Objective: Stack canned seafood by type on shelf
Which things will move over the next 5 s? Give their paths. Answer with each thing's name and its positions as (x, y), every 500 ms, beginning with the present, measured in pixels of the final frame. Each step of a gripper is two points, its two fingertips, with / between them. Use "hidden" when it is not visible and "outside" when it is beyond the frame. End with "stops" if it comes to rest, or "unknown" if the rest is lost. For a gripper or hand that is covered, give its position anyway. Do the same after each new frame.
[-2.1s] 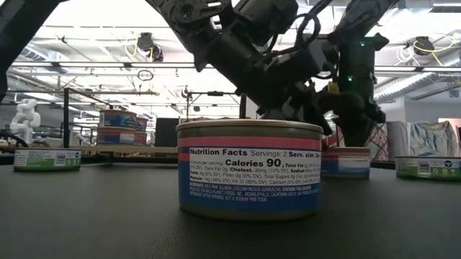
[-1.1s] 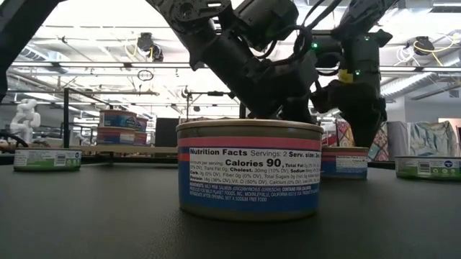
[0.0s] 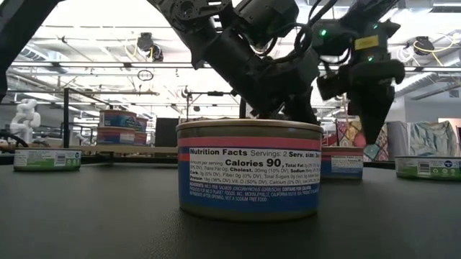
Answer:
pink and blue salmon can: (334, 163) (344, 163) (344, 163) (344, 163) (344, 163) (344, 163) (344, 163) (344, 163) (344, 163) (338, 155) (312, 117)
left gripper: (321, 142)/(305, 147) (332, 121)/(317, 129) (329, 125)/(304, 133) (326, 129)/(292, 137) (329, 119)/(300, 129) (330, 130)/(308, 138) (334, 139)/(317, 147) (337, 146)/(324, 155) (330, 150)/(322, 155) (323, 144)/(320, 146) (302, 103)/(298, 104)
right gripper: (372, 145)/(368, 143) (372, 130)/(368, 129) (366, 138)/(362, 137) (360, 146)/(356, 145) (357, 150)/(352, 148) (359, 127)/(355, 125) (359, 109)/(356, 108) (359, 99)/(356, 97) stops

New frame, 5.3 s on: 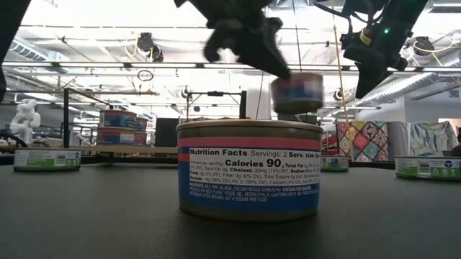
pink and blue salmon can: (297, 94) (224, 98) (209, 106) (209, 115) (208, 122) (208, 124) stops
left gripper: (290, 78)/(285, 79) (221, 85)/(217, 86) (208, 95)/(204, 96) (209, 105)/(206, 106) (210, 114)/(207, 115) (210, 116)/(207, 116) (210, 117)/(206, 117) (210, 114)/(206, 114) (207, 104)/(203, 104) (190, 68)/(186, 67) (172, 32)/(168, 31)
right gripper: (359, 99)/(356, 97) (357, 98)/(353, 97) (354, 97)/(350, 95) (351, 95)/(347, 93) (348, 94)/(344, 92) (348, 94)/(344, 92) (348, 94)/(344, 92) (348, 94)/(344, 92) (348, 93)/(345, 90) (350, 81)/(346, 79) (351, 70)/(347, 67)

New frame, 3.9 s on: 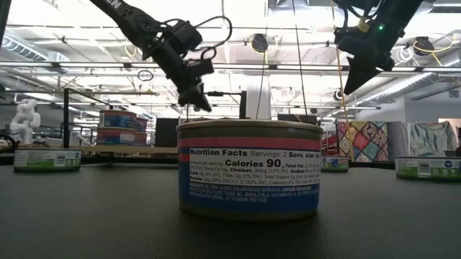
left gripper: (211, 111)/(207, 111) (193, 75)/(189, 74) (176, 39)/(172, 38) (161, 10)/(158, 9) outside outside outside outside outside outside outside
right gripper: (348, 95)/(344, 93) (349, 83)/(345, 81) (351, 72)/(346, 69) (352, 63)/(347, 60) outside outside outside outside outside outside outside

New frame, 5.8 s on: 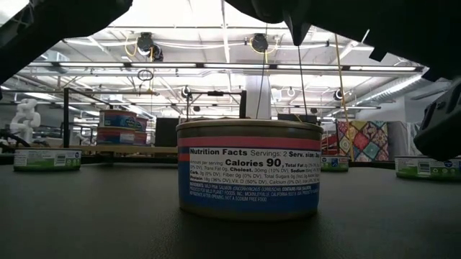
pink and blue salmon can: hidden hidden hidden hidden hidden hidden (375, 69) (299, 76) (223, 83) (210, 111) hidden
left gripper: outside outside outside outside outside outside (388, 53)/(382, 53) (310, 63)/(306, 63) (233, 73)/(229, 73) (221, 102)/(217, 103) (213, 124)/(210, 125)

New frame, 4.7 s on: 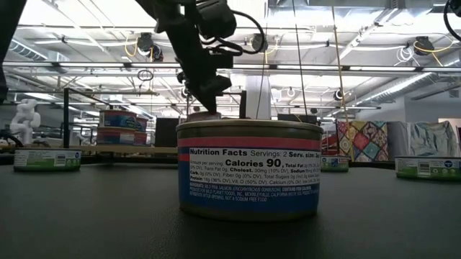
left gripper: (215, 114)/(212, 114) (212, 131)/(208, 132) (212, 132)/(207, 132) (220, 124)/(216, 124) (235, 103)/(231, 102) (251, 76)/(246, 77) outside outside outside outside outside

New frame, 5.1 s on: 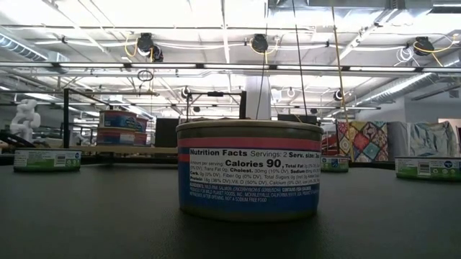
pink and blue salmon can: (249, 170) (249, 170) (249, 170) (249, 170) (252, 170) (254, 164) (236, 126) (205, 54) (194, 79) (198, 104) (203, 119)
left gripper: outside outside outside (198, 122)/(152, 155) (208, 132)/(177, 169) (201, 135)/(187, 154) (189, 113)/(182, 119) (179, 42)/(174, 46) (181, 65)/(176, 69) (190, 95)/(186, 98) (196, 112)/(191, 113)

